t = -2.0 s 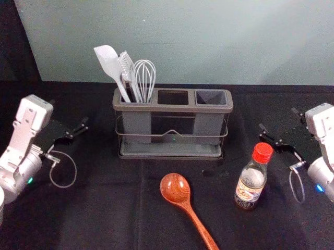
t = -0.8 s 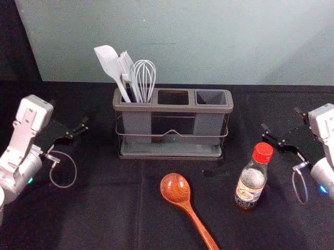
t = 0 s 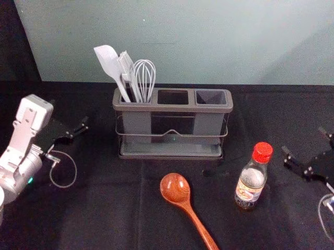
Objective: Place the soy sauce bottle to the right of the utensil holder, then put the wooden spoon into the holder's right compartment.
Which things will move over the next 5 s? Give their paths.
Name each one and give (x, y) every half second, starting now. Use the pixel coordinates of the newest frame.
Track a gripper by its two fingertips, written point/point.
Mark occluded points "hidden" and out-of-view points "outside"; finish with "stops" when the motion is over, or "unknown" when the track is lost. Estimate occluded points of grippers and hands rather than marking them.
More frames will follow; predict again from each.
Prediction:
soy sauce bottle with red cap: (253, 178) (253, 178) (253, 178) (253, 178) (253, 178) (253, 177) (254, 176) (258, 170) (264, 166) (267, 158) (264, 144)
robot's right gripper: (284, 151)/(318, 132) (277, 163)/(309, 142) (268, 171)/(297, 148) (254, 167)/(279, 143) (241, 164)/(265, 139) (242, 160)/(262, 140) (251, 152)/(261, 143) (258, 144)/(268, 135) (264, 139)/(274, 130) (266, 134)/(276, 125) (261, 118)/(271, 110)

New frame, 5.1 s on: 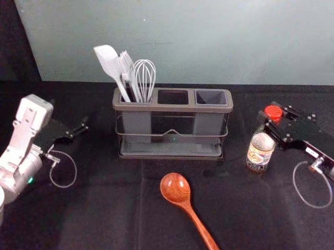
soy sauce bottle with red cap: (264, 141) (258, 133) (252, 128) (248, 125) (245, 124) stops
robot's right gripper: (260, 116)/(270, 108) (254, 107)/(264, 100) (248, 102)/(258, 95) (244, 100)/(254, 94) (243, 99)/(253, 93) (241, 98)/(253, 91) (241, 91)/(265, 76) (243, 105)/(271, 86) (223, 142)/(249, 118) (200, 176)/(228, 151) (190, 189)/(217, 165)

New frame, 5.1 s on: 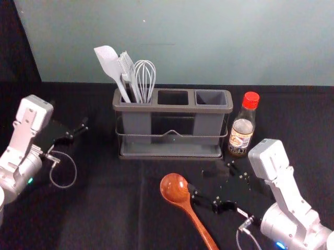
robot's right gripper: (190, 189)/(217, 165) (190, 188)/(217, 164) (186, 200)/(213, 175) (177, 208)/(203, 183) (166, 207)/(194, 186) (161, 203)/(189, 183) (162, 202)/(190, 182) (161, 201)/(189, 182) (159, 198)/(187, 179) (159, 194)/(186, 175) (157, 195)/(184, 176)

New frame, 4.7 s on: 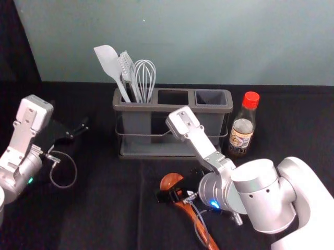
wooden spoon: (187, 207) (187, 207) (187, 207) (188, 206) (200, 207) (225, 208) (235, 195) (236, 173) (235, 148) (235, 137) (239, 134)
robot's right gripper: (158, 194)/(185, 175) (157, 196)/(184, 177) (159, 197)/(184, 179) (161, 196)/(184, 180) (171, 197)/(194, 179) (198, 200)/(220, 180) (204, 183)/(229, 163) (209, 157)/(237, 138) (206, 123)/(238, 103) (207, 115)/(239, 96) (207, 116)/(239, 97)

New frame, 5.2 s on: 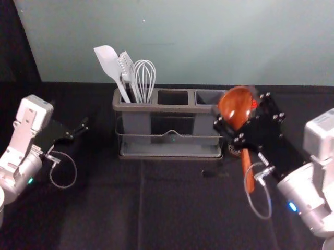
wooden spoon: (242, 131) (248, 83) (244, 54) (233, 39) (220, 32) (212, 34) (210, 42) (210, 53) (209, 66) (207, 76) (204, 85)
robot's right gripper: (215, 108)/(248, 89) (224, 59)/(260, 34) (218, 36)/(249, 6) (208, 23)/outside (198, 15)/outside (191, 16)/outside (189, 23)/(219, 3) (191, 33)/(220, 15) (189, 45)/(218, 28) (188, 55)/(216, 38) (189, 60)/(216, 44)

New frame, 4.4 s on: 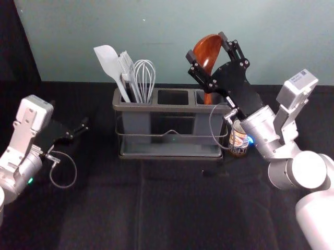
wooden spoon: (208, 74) (205, 83) (202, 92) stops
robot's right gripper: (189, 54)/(217, 37) (188, 59)/(216, 43) (189, 65)/(221, 45) (192, 61)/(226, 42) (208, 73)/(244, 55) (254, 69)/(296, 56) (287, 73)/(331, 59) (290, 106)/(329, 94) (275, 120)/(310, 106) (270, 102)/(304, 88) (257, 97)/(290, 83)

